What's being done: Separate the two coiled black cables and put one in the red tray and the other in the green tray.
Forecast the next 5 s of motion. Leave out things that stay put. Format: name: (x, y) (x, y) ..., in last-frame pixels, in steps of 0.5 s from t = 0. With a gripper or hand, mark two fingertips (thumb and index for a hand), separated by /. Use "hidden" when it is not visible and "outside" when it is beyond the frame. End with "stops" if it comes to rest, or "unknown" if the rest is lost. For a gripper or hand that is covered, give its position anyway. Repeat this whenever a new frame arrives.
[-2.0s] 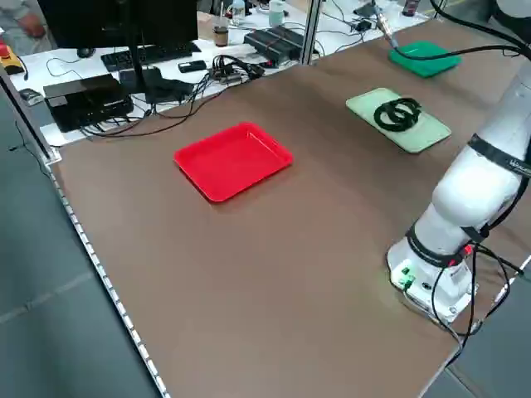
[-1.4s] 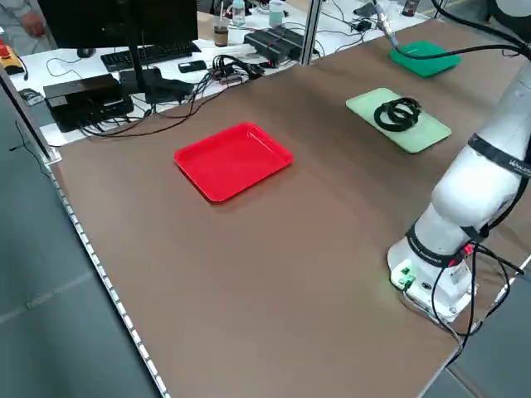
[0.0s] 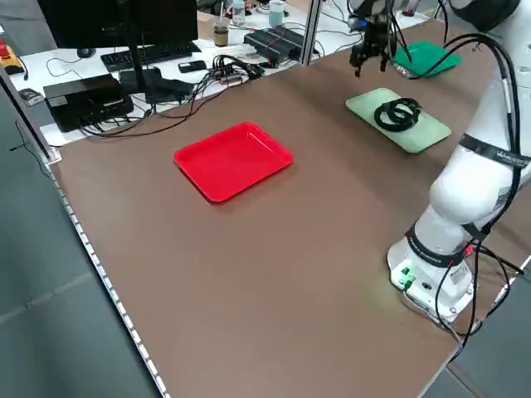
large coiled black cable: (395, 116) (395, 116) (395, 116) (395, 116) (394, 115) (393, 113) (393, 107) (394, 97) (417, 66) (432, 46) (442, 34)
small coiled black cable: (404, 110) (404, 110) (404, 110) (404, 110) (402, 109) (400, 108) (398, 104) (397, 97) (419, 65) (435, 45) (445, 32)
left gripper: (358, 77)/(382, 71) (362, 91)/(387, 87) (366, 105)/(391, 102) (371, 116)/(394, 114) (375, 115)/(391, 114) (379, 115)/(388, 114) (382, 105)/(389, 104) (385, 89)/(391, 87) (405, 58)/(410, 56) (419, 38)/(425, 36) (429, 26)/(436, 23)
human hand: outside outside outside (22, 41)/(23, 48) (22, 37)/(21, 44) (22, 34)/(19, 40) (27, 37)/(23, 43) (37, 44)/(32, 51) (36, 45)/(31, 51) (34, 45)/(29, 52) (31, 46)/(26, 53)

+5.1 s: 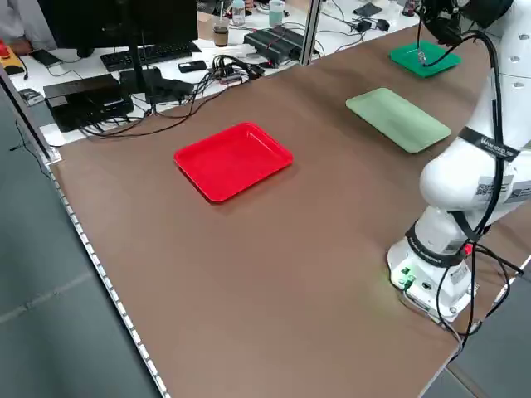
large coiled black cable: (444, 32) (444, 31) (444, 31) (444, 31) (444, 31) (444, 31) (413, 41) (361, 57) (309, 73) (268, 101) (246, 125)
small coiled black cable: (447, 29) (448, 29) (448, 29) (448, 29) (449, 29) (449, 29) (445, 33) (436, 39) (427, 46) (425, 56) (424, 61)
left gripper: (431, 23)/(438, 21) (431, 23)/(438, 20) (431, 23)/(438, 20) (431, 22)/(438, 20) (431, 22)/(438, 20) (431, 22)/(438, 20) (400, 31)/(407, 29) (348, 46)/(354, 44) (295, 61)/(302, 58) (252, 89)/(259, 86) (227, 106)/(240, 103)
right gripper: outside outside outside outside outside (453, 23)/(460, 25) (449, 27)/(455, 28) (443, 33)/(447, 34) (436, 39)/(440, 40) (436, 42)/(440, 42) outside
human hand: (31, 46)/(26, 53) (31, 46)/(26, 53) (31, 46)/(26, 53) (31, 46)/(26, 53) (31, 46)/(26, 53) (31, 46)/(26, 53) (31, 43)/(26, 50) (31, 38)/(28, 45) (31, 33)/(29, 40) (36, 19)/(35, 25) (38, 19)/(38, 25)

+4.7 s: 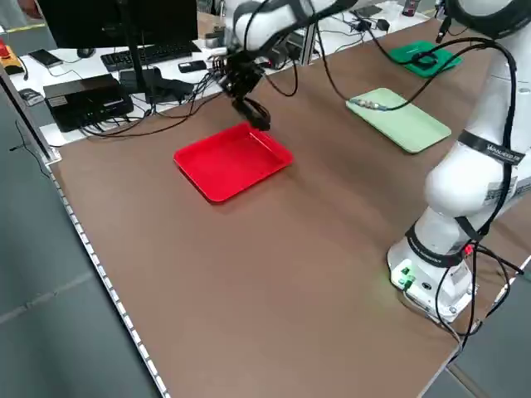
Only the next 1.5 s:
large coiled black cable: (252, 114) (242, 132) (232, 151) (230, 154)
left gripper: (236, 101)/(243, 99) (221, 110)/(239, 105) (206, 119)/(234, 111) (237, 69)/(265, 63)
human hand: (38, 12)/(38, 18) (38, 23)/(38, 30) (37, 35)/(38, 42) (43, 39)/(43, 46)

